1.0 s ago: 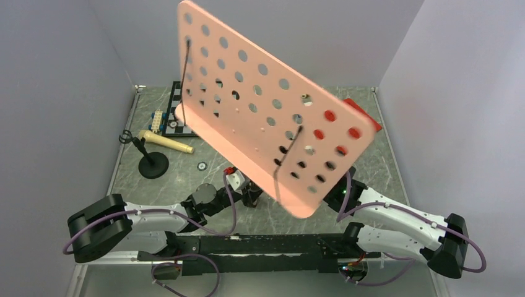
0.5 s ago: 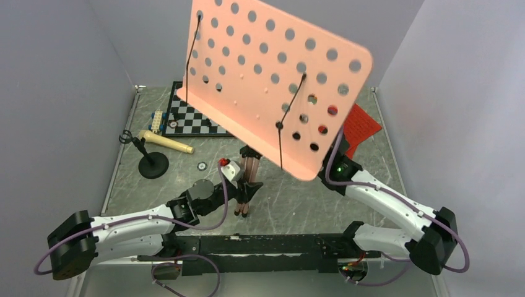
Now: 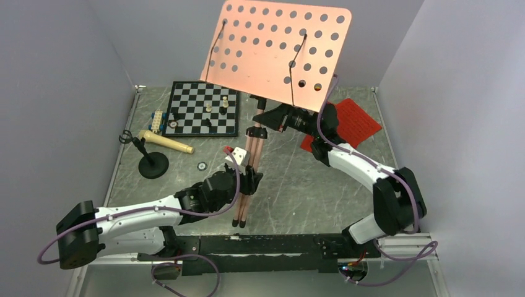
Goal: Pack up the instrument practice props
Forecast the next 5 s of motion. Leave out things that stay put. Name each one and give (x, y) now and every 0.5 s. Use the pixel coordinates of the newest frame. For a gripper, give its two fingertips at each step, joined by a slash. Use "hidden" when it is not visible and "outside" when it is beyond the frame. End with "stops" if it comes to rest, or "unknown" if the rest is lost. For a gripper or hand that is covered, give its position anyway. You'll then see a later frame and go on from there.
pink perforated music stand: (272, 72) (273, 88) (274, 103) (272, 117) (274, 119) (276, 121) (276, 122) (276, 123) (276, 123) (276, 125) (276, 127)
robot's left gripper: (253, 169)/(262, 173) (257, 177)/(267, 180) (259, 181)/(268, 183) (258, 181)/(267, 183) (261, 180)/(270, 181) (262, 180)/(271, 182) (262, 180)/(271, 181) (262, 180)/(271, 181) (264, 180)/(273, 181) (248, 173)/(266, 175) (234, 169)/(256, 172)
robot's right gripper: (253, 117)/(254, 117) (259, 127)/(260, 127) (262, 133)/(263, 134) (261, 138)/(262, 140) (266, 137)/(267, 139) (268, 136)/(271, 142) (276, 145)/(280, 151) (287, 157)/(295, 161) (292, 167)/(302, 168) (295, 172)/(305, 173) (296, 166)/(309, 164)

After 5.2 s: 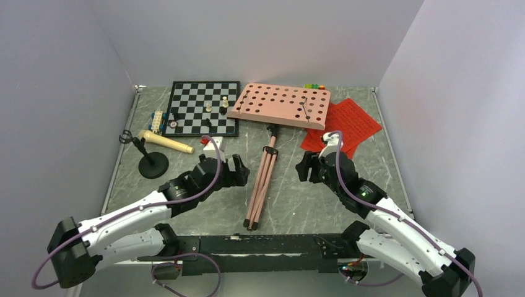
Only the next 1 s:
robot's left gripper: (226, 169)/(248, 170) (205, 170)/(229, 168) (193, 174)/(217, 174)
robot's right gripper: (297, 165)/(314, 164) (299, 152)/(323, 154) (297, 152)/(320, 153)

